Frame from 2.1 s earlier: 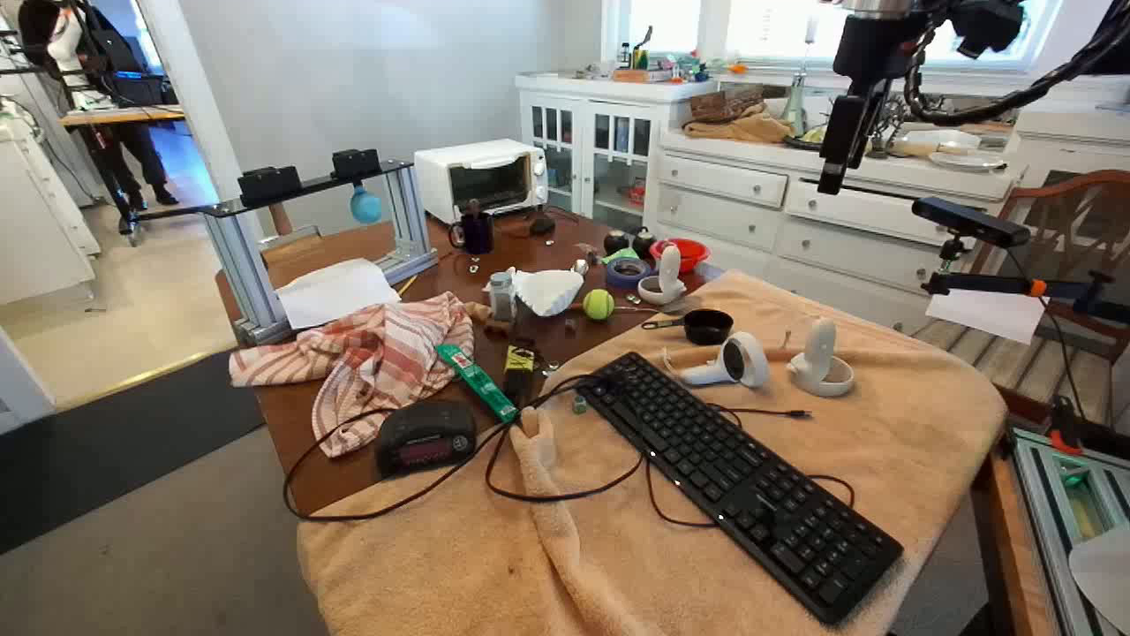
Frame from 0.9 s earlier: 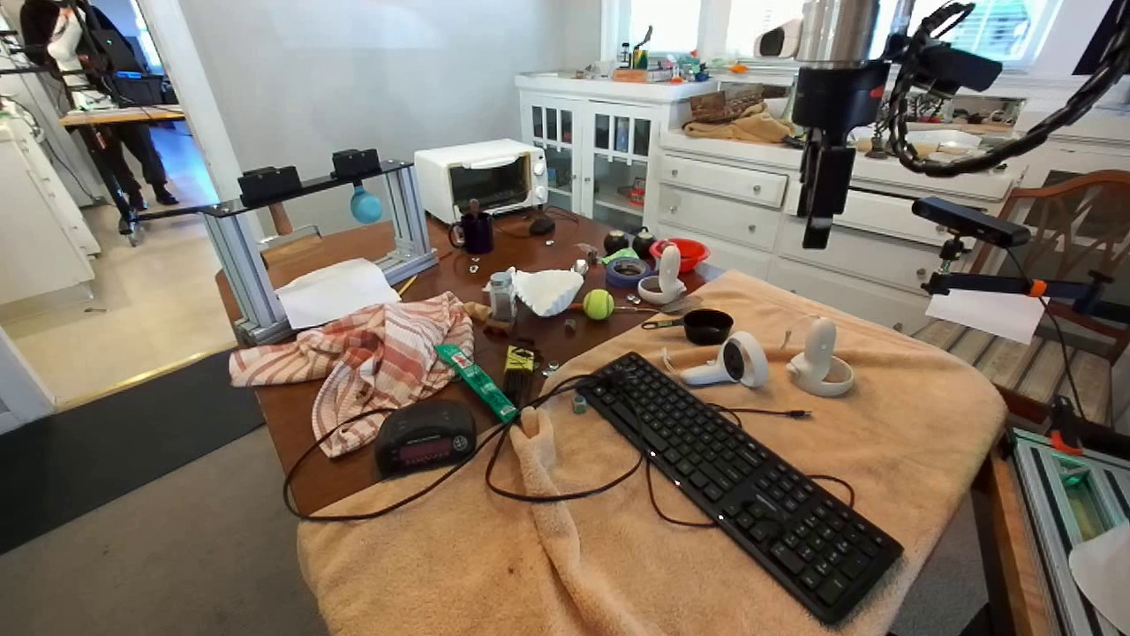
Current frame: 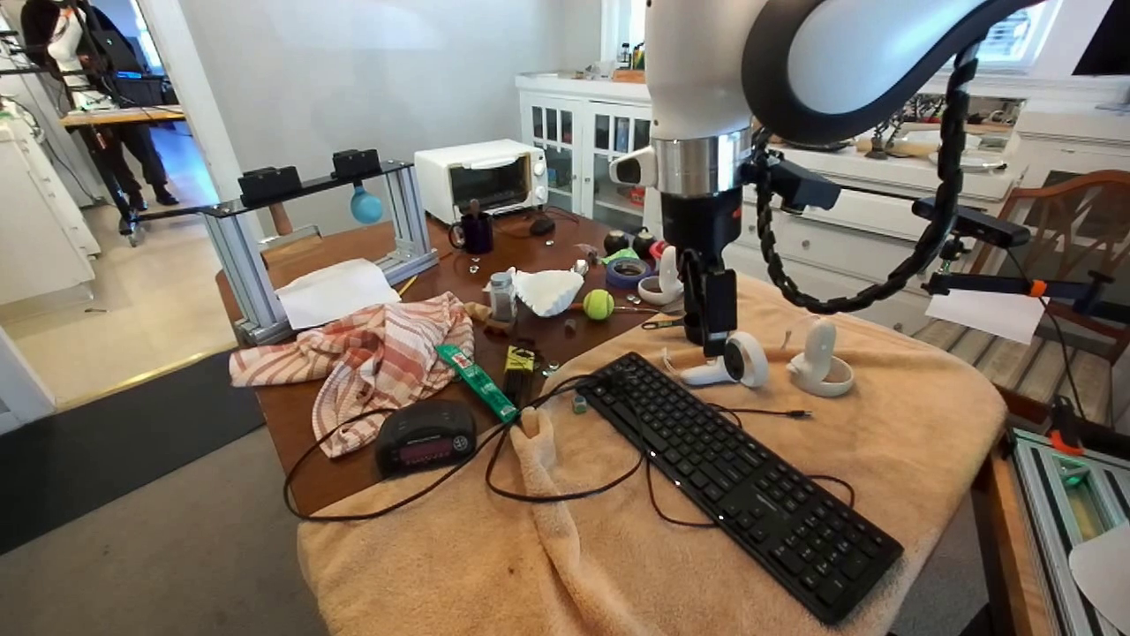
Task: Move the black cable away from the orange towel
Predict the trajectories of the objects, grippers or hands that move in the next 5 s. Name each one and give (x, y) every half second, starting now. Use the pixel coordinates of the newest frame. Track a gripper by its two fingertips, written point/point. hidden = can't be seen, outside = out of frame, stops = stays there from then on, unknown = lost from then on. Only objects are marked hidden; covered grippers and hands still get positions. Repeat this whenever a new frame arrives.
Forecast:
black power cable: (484, 458) (484, 458) (484, 458) (484, 458) (484, 458) (484, 458) (484, 458) (484, 458) (484, 458) (474, 458) (450, 454)
gripper: (693, 310)/(713, 351) (664, 317)/(684, 357) (606, 353)/(624, 388) (585, 372)/(603, 395) (576, 366)/(600, 386) (576, 345)/(588, 370) (602, 341)/(603, 365) (624, 356)/(621, 375) (630, 374)/(628, 387) (622, 380)/(621, 387) (568, 356)/(569, 364)

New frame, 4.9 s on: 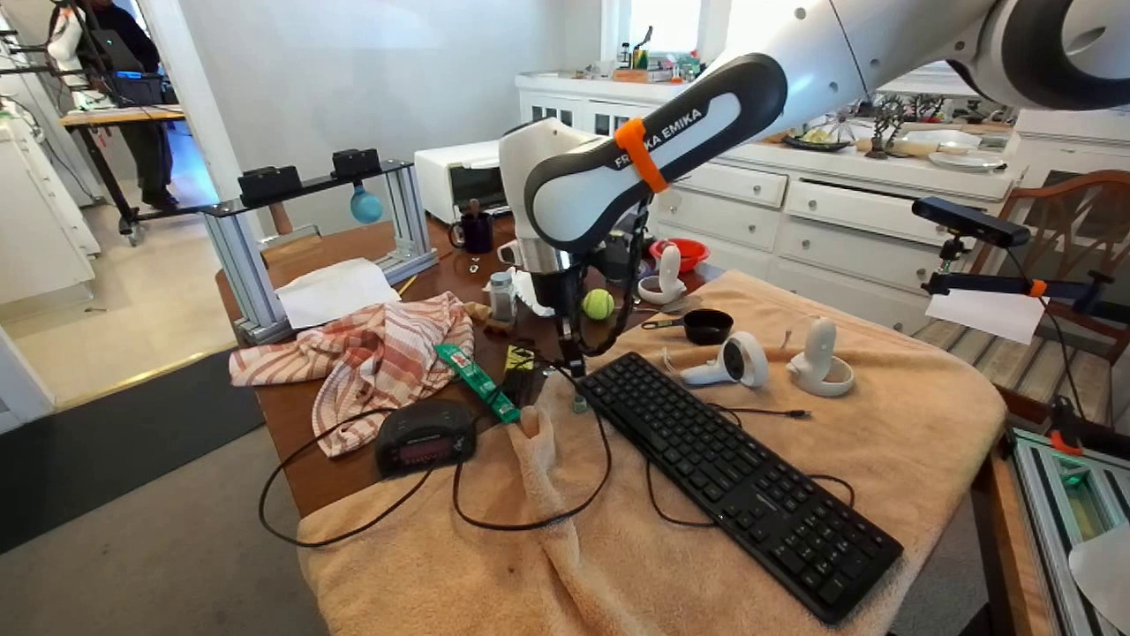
black power cable: (452, 459) (443, 439) (449, 431) (439, 439) (429, 436) (413, 446) (397, 421) (400, 375) (440, 349) (445, 359) (436, 375)
gripper: (579, 366)/(580, 373) (546, 330)/(547, 339) (573, 332)/(571, 340) (553, 341)/(552, 346) (518, 344)/(517, 345) (486, 362)/(485, 364) (431, 341)/(428, 349) (442, 279)/(437, 287) (500, 226)/(492, 236) (488, 261)/(467, 294) (479, 294)/(461, 329)

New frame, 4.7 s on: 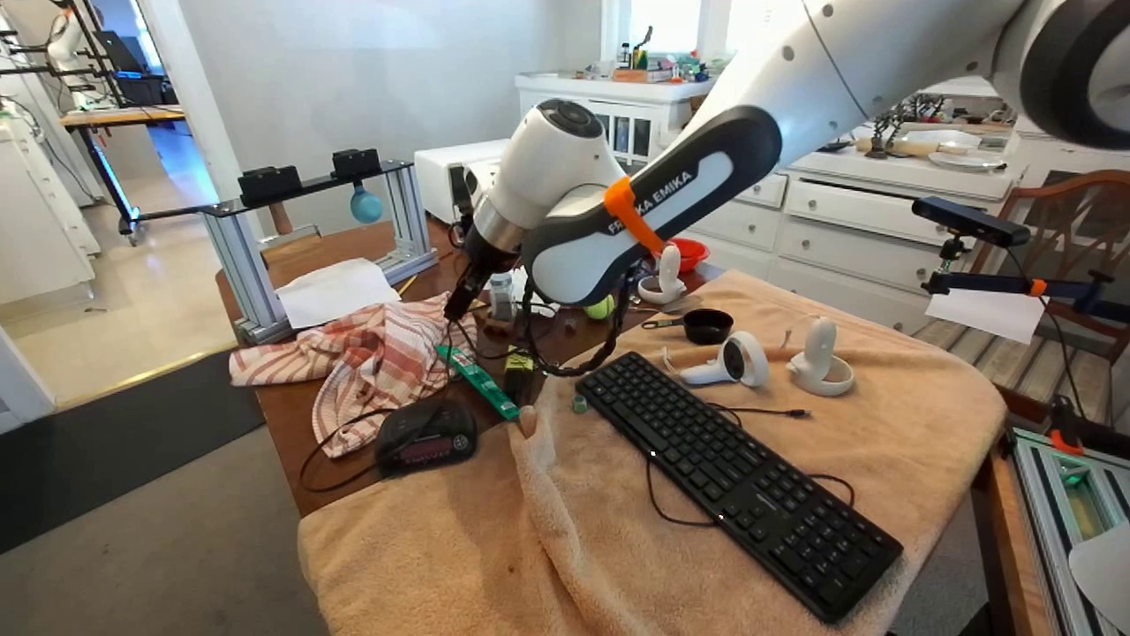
gripper: (473, 279)/(451, 317) (496, 308)/(479, 339) (481, 329)/(459, 359) (473, 299)/(443, 329) (490, 318)/(461, 346) (490, 311)/(462, 339) (501, 300)/(473, 328) (503, 321)/(479, 348) (505, 330)/(487, 351) (513, 304)/(485, 334) (543, 286)/(523, 318)

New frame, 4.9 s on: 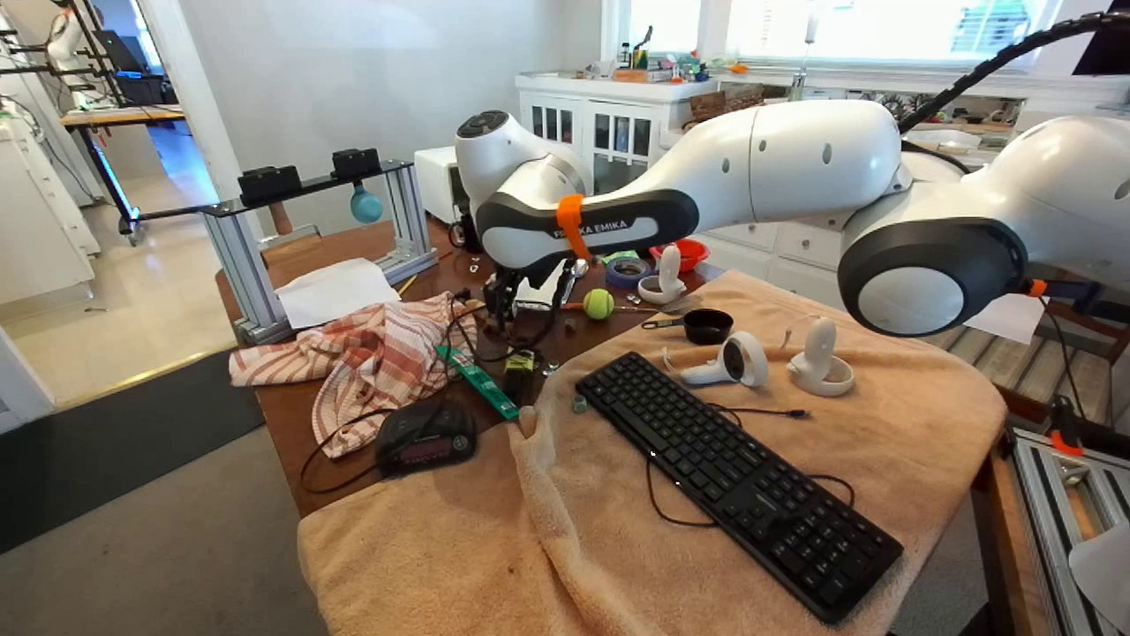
gripper: (534, 287)/(510, 318) (557, 294)/(548, 326) (567, 308)/(572, 342) (554, 314)/(566, 347) (546, 316)/(560, 345) (554, 320)/(560, 333) (555, 324)/(558, 329) (538, 313)/(552, 340) (537, 310)/(555, 345) (546, 327)/(556, 346) (553, 340)/(554, 342)

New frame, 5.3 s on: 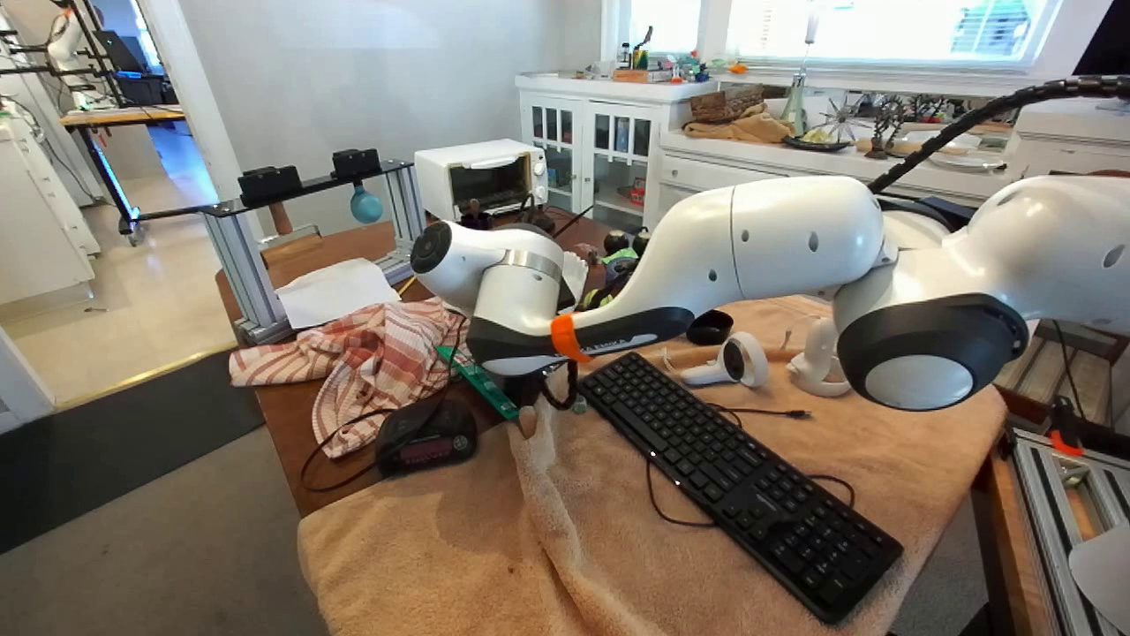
black power cable: (443, 371) (443, 354) (443, 338) (440, 327) (420, 314) (430, 314) (459, 333) (461, 339) (478, 341) (487, 355) (494, 371)
glass shaker with metal lid: hidden hidden (501, 297) (501, 297) (501, 297) (501, 297) (501, 297) (501, 297) (522, 312) (533, 320) (542, 327)
gripper: (547, 337)/(548, 339) (504, 287)/(504, 289) (497, 219)/(496, 220) (476, 174)/(475, 175) (423, 162)/(422, 164) (449, 138)/(447, 139) (501, 165)/(500, 166) (521, 189)/(520, 190) (575, 203)/(574, 205) (591, 222)/(589, 223) (599, 255)/(592, 262)

